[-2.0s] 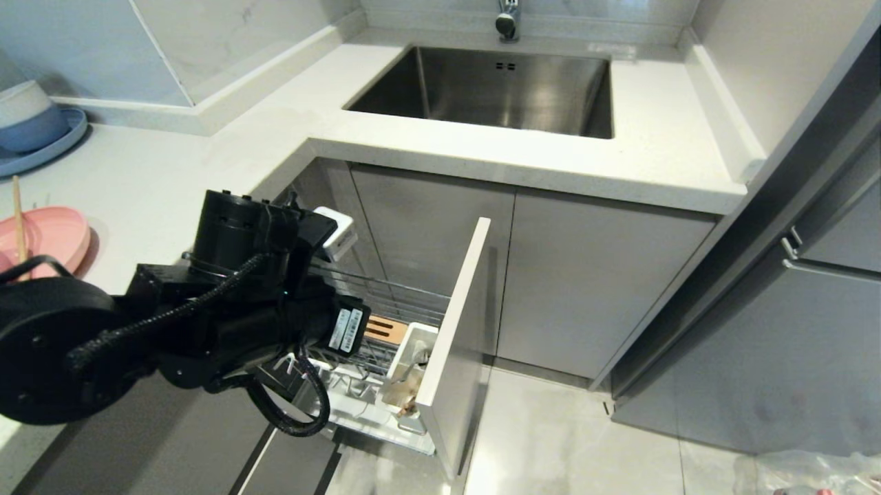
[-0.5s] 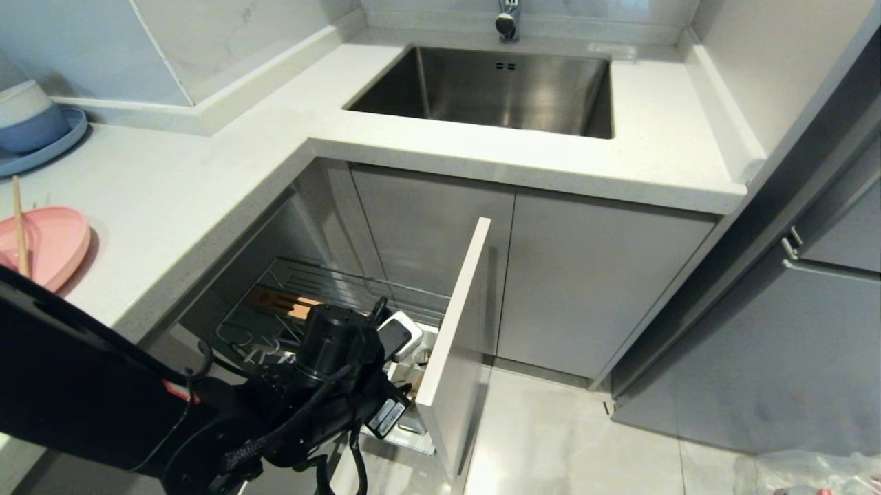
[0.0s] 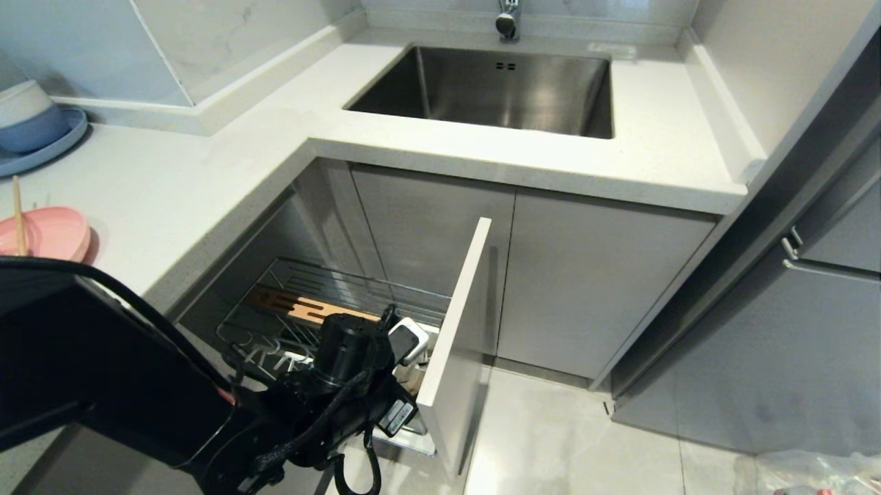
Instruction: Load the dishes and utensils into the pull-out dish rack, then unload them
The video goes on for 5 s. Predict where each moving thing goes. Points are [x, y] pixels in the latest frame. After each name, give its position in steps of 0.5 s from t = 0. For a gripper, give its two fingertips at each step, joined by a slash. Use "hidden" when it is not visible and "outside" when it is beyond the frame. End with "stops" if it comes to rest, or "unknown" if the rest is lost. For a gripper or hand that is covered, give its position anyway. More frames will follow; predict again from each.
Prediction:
robot's left gripper: [380, 355]/[420, 392] [377, 353]/[422, 392] [378, 347]/[426, 385] [389, 355]/[417, 377] [402, 364]/[404, 366] [402, 338]/[404, 339] [402, 314]/[405, 315] [404, 308]/[406, 309] [399, 296]/[402, 297] [389, 275]/[391, 276] [369, 234]/[372, 235]

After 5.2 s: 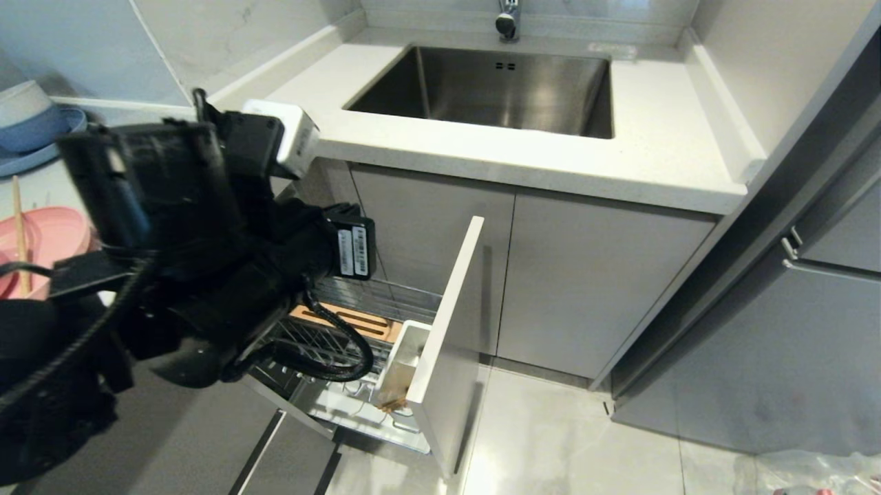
metal fork: hidden [238, 139] [88, 84] [5, 106] [4, 141] [1, 164] hidden hidden hidden [10, 237] [16, 237]
robot's left gripper: [347, 204]/[351, 204] [199, 76]/[204, 76] outside outside outside outside outside outside outside outside outside/[0, 199]

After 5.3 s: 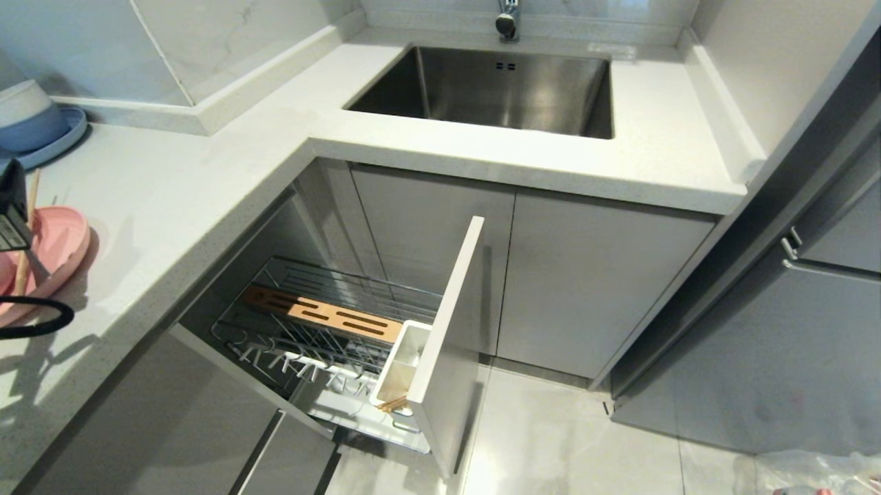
grey pull-out dish rack drawer: [372, 341] [372, 341] [372, 341] [372, 341] [372, 341] [372, 341] [372, 341] [359, 338] [337, 332] [307, 320] [294, 314]
robot's left gripper: outside/[5, 167] outside outside [290, 63]/[292, 62] [444, 210]/[445, 210] [480, 280]/[481, 280] [470, 303]/[471, 303] [447, 295]/[448, 295] [415, 278]/[416, 278] [355, 257]/[356, 257] [312, 244]/[313, 244]

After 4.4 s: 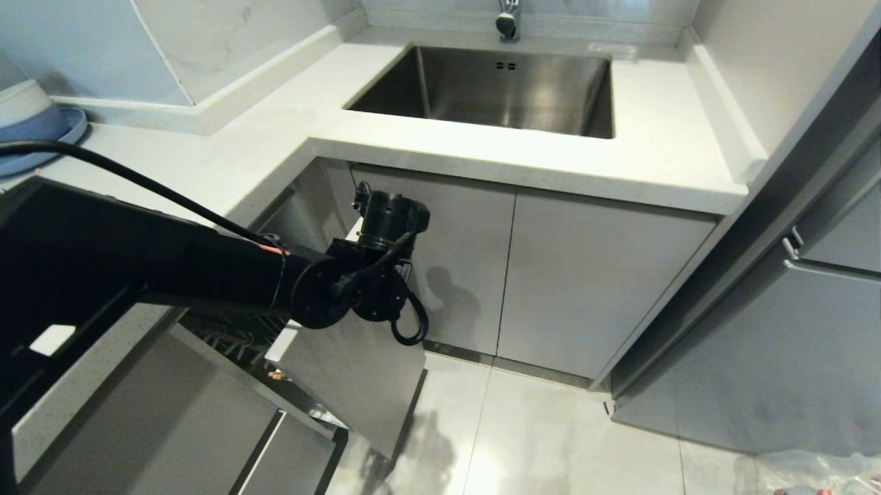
metal fork: hidden hidden hidden [21, 237] [21, 237] [21, 237] [21, 237] [21, 237] [21, 237] [51, 243] [97, 255]
grey pull-out dish rack drawer: [310, 322] [297, 315] [284, 309] [282, 308] [282, 308] [282, 308] [282, 308] [282, 308] [282, 308] [292, 322] [306, 344]
wooden chopsticks: hidden hidden [27, 234] [27, 234] [28, 234] [29, 234] [29, 234] [29, 234] [30, 234] [58, 241] [101, 254]
robot's left gripper: [364, 259]/[366, 260] [313, 245]/[314, 245] [319, 221]/[320, 221] [257, 141]/[258, 142] outside outside outside outside stops

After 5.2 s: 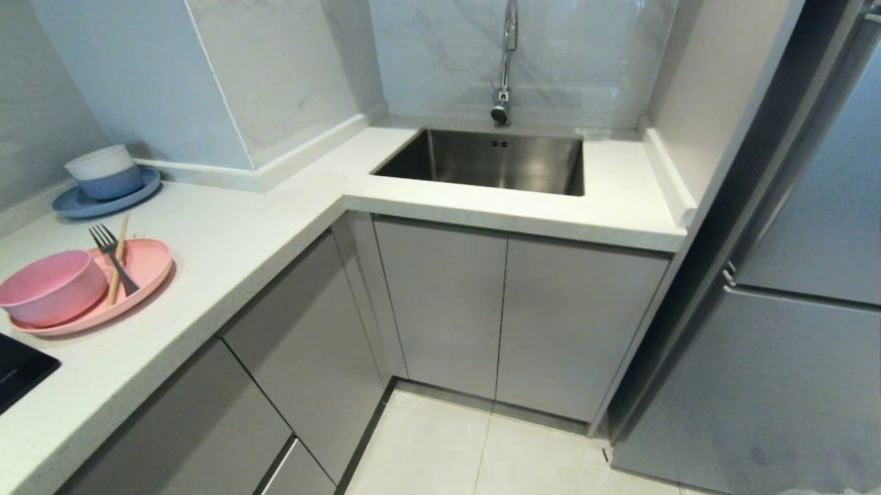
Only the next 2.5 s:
metal fork: [114, 260] [148, 274] [173, 286] [183, 291] stops
grey pull-out dish rack drawer: [311, 352] [321, 375] [329, 393] [332, 400] stops
wooden chopsticks: [118, 260] [152, 274] [176, 286] [185, 291] stops

